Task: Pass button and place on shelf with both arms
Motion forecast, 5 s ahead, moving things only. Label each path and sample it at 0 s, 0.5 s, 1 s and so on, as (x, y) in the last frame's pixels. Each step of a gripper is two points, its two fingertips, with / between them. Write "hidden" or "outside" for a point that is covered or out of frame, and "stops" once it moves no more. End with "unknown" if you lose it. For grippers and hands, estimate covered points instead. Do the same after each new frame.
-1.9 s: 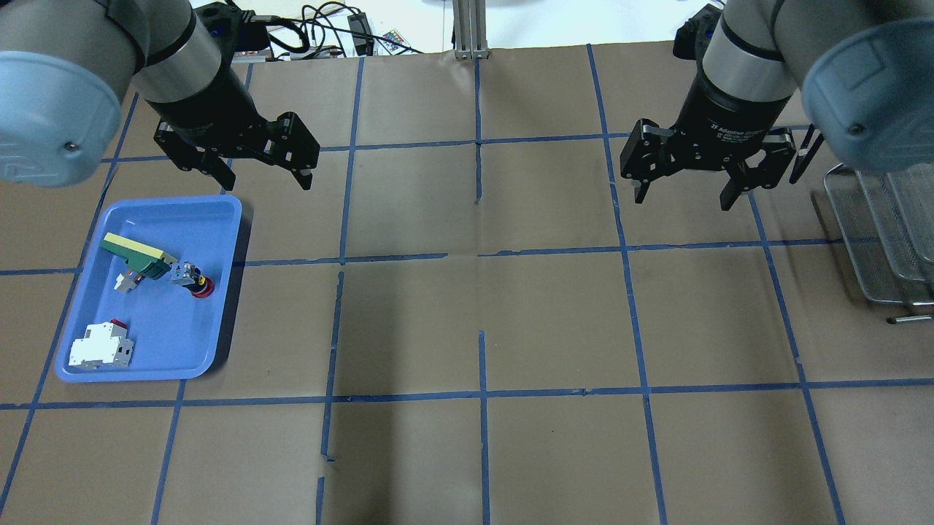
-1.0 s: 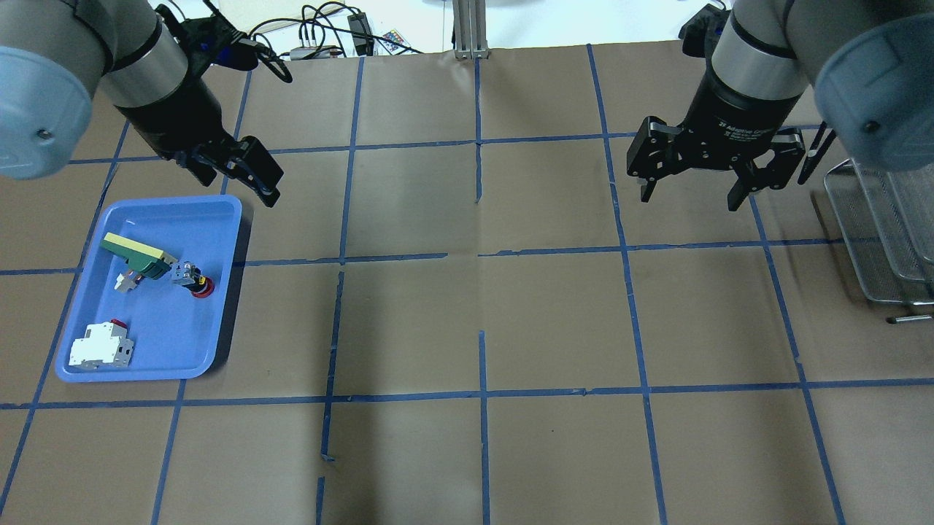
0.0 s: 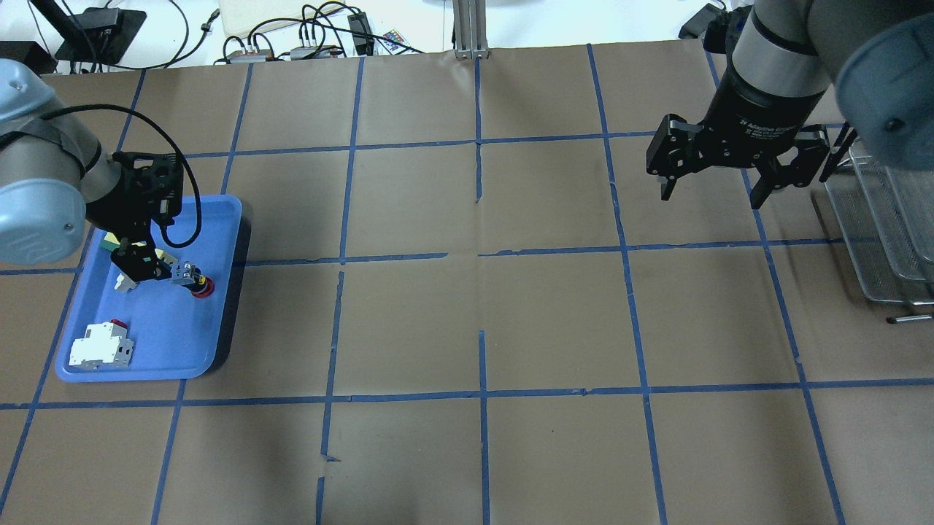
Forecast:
red push button: (193, 280) (193, 280) (193, 280) (193, 280) (194, 283) (220, 247) (325, 195) (449, 159) (519, 146) (547, 140) (554, 139)
robot's left gripper: (169, 227)/(167, 275) (188, 238)/(178, 285) (194, 248)/(181, 294) (191, 262)/(179, 306) (191, 272)/(186, 289) (213, 236)/(209, 254) (319, 183)/(317, 202) (441, 149)/(442, 169) (511, 135)/(512, 157) (537, 127)/(539, 150) (542, 128)/(544, 151)
robot's right gripper: (669, 195)/(751, 203) (669, 195)/(751, 203) (669, 194)/(751, 203) (669, 194)/(751, 202) (666, 193)/(747, 201) (664, 188)/(745, 197) (661, 186)/(741, 192) (654, 181)/(721, 171) (664, 180)/(701, 141) (681, 184)/(691, 128) (639, 198)/(641, 141)

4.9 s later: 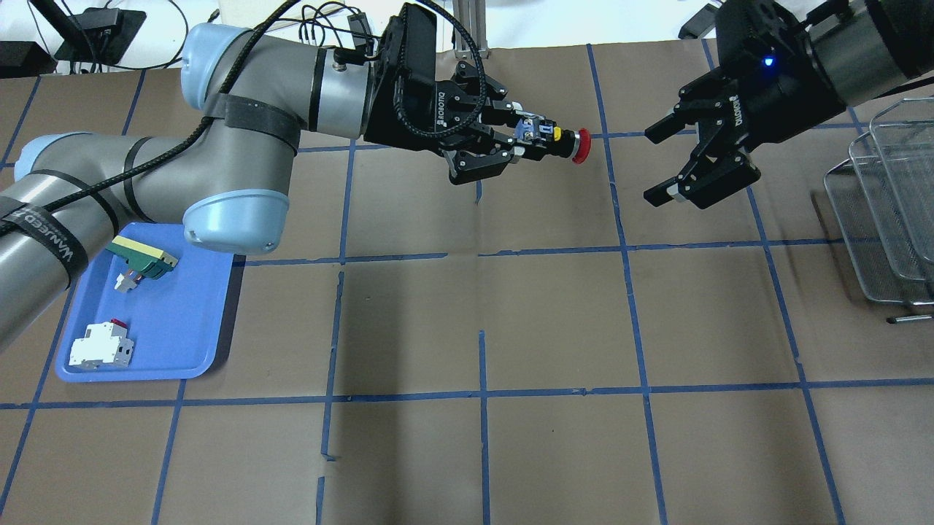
red push button: (553, 139) (556, 140) (567, 142) (580, 144) (590, 145) (591, 143) (590, 139) (590, 144) (593, 151) (615, 147) (709, 116)
robot's left gripper: (541, 127)/(543, 150) (544, 128)/(546, 152) (545, 129)/(547, 152) (565, 133)/(567, 158) (576, 138)/(579, 163) (577, 136)/(580, 160) (577, 134)/(579, 159) (574, 123)/(579, 164) (556, 95)/(572, 157) (519, 92)/(548, 143) (417, 125)/(456, 161)
robot's right gripper: (648, 196)/(650, 139) (618, 188)/(621, 130) (595, 182)/(599, 122) (581, 181)/(584, 120) (582, 182)/(585, 121) (585, 184)/(589, 127) (580, 172)/(583, 138) (586, 173)/(588, 146) (587, 173)/(589, 150) (607, 170)/(609, 148) (713, 135)/(718, 113)

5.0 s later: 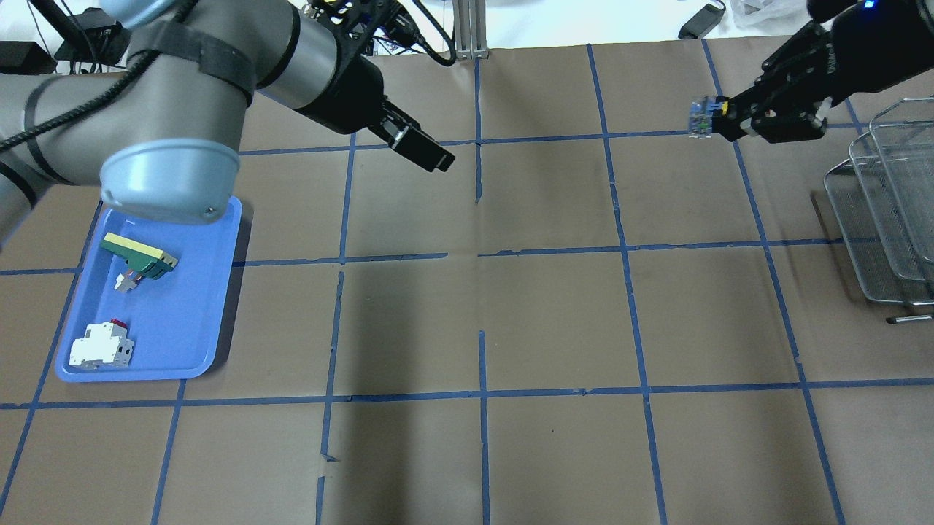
red push button: (717, 114) (800, 112) (874, 128) (927, 140) hidden hidden hidden (930, 172) (930, 172) (930, 172) hidden
robot's left gripper: (409, 126)/(449, 161) (304, 139)/(356, 168) (256, 163)/(314, 186) (220, 178)/(280, 197) (199, 185)/(264, 197) stops
robot's right gripper: (721, 133)/(726, 112) (811, 125)/(818, 109) (888, 141)/(899, 127) outside outside outside outside outside (928, 180)/outside (812, 170)/(896, 179) (666, 196)/(750, 205)

